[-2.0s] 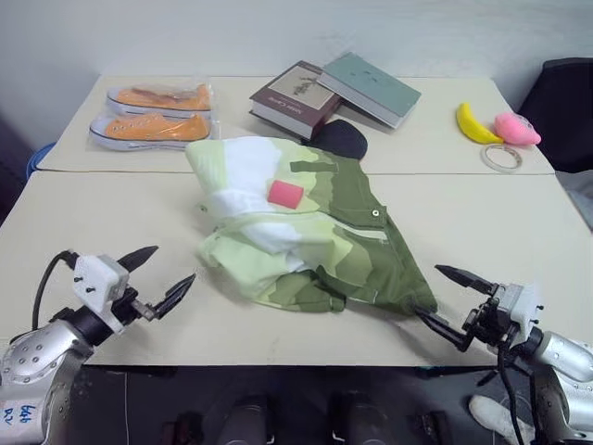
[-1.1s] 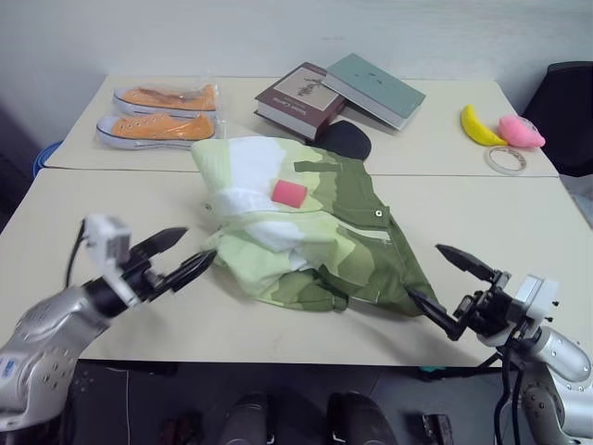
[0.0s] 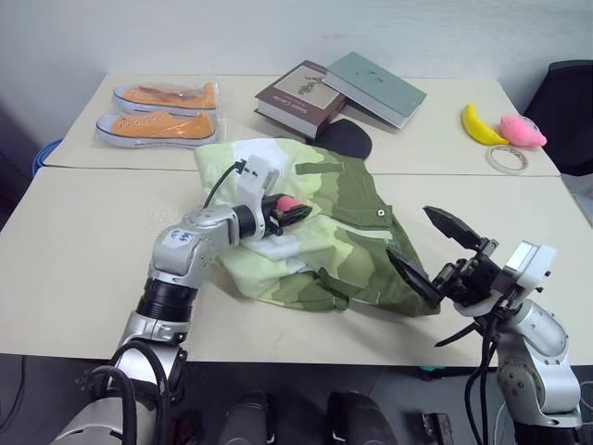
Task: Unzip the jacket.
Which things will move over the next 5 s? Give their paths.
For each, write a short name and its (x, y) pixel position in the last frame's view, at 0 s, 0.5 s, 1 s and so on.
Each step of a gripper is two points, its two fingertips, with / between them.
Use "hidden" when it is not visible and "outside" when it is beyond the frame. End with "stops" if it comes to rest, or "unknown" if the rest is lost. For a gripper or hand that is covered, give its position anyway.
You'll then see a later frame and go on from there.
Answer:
green and white jacket: (306, 227) (306, 227) (306, 227) (309, 225) (326, 217) (408, 222) stops
pink sponge block: (287, 206) (92, 225) (54, 279) (32, 308) (39, 298) (45, 292) stops
left gripper: (289, 196)/(312, 209) (96, 209)/(124, 214) (91, 212)/(128, 228) (154, 241)/(185, 273) (254, 261)/(269, 301) (269, 244)/(284, 284) (327, 240)/(336, 283) (348, 232)/(358, 269) (307, 226)/(309, 238) (293, 256)/(297, 272) (338, 239)/(350, 273)
right gripper: (423, 207)/(386, 248) (372, 207)/(348, 260) (362, 221)/(345, 267) (362, 237)/(351, 271) (414, 214)/(413, 219) (496, 257)/(495, 262) (487, 250)/(487, 257) (551, 222)/(502, 248) (491, 224)/(451, 258) (465, 224)/(428, 262) (469, 229)/(433, 270)

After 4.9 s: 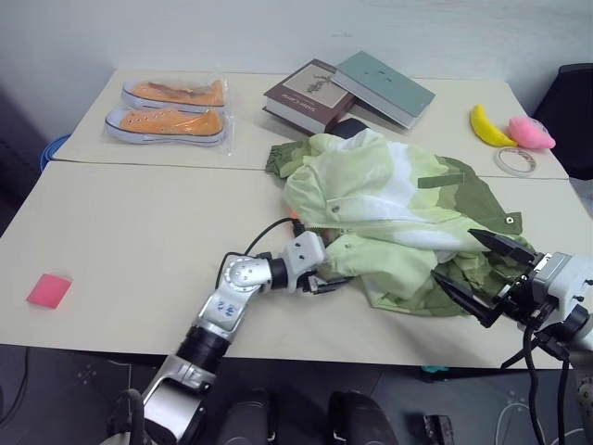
green and white jacket: (406, 222) (403, 222) (361, 229) (339, 242) (333, 248) stops
orange plush zipper charm: (309, 219) (309, 219) (254, 230) (222, 251) (212, 260) (210, 259) (188, 239) (262, 239) (325, 250) (328, 253) (391, 240)
left gripper: (339, 236)/(354, 277) (334, 251)/(335, 256) (273, 222)/(274, 227) (236, 258)/(240, 285) (194, 265)/(207, 298) (190, 249)/(208, 268) (185, 234)/(196, 240) (258, 231)/(268, 246) (295, 234)/(303, 270) (273, 236)/(281, 277) (266, 247)/(278, 285)
right gripper: (468, 230)/(432, 271) (473, 226)/(435, 269) (466, 220)/(427, 261) (451, 225)/(415, 264) (432, 223)/(401, 266) (417, 218)/(389, 262) (413, 217)/(384, 261) (416, 219)/(387, 262) (372, 221)/(357, 262) (336, 233)/(322, 268) (387, 233)/(374, 252)

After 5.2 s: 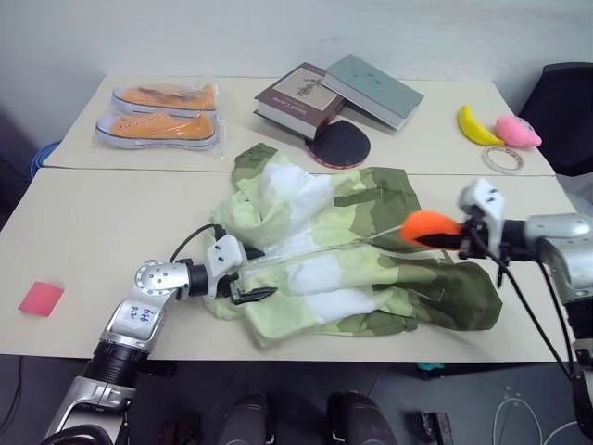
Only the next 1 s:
pink sponge block: (40, 296) (49, 312) (38, 315)
orange plush zipper charm: (432, 230) (554, 195) (524, 231)
left gripper: (265, 253)/(278, 289) (261, 257)/(273, 293) (239, 259)/(255, 294)
right gripper: (424, 228)/(414, 239) (558, 190)/(549, 210) (521, 227)/(498, 240)

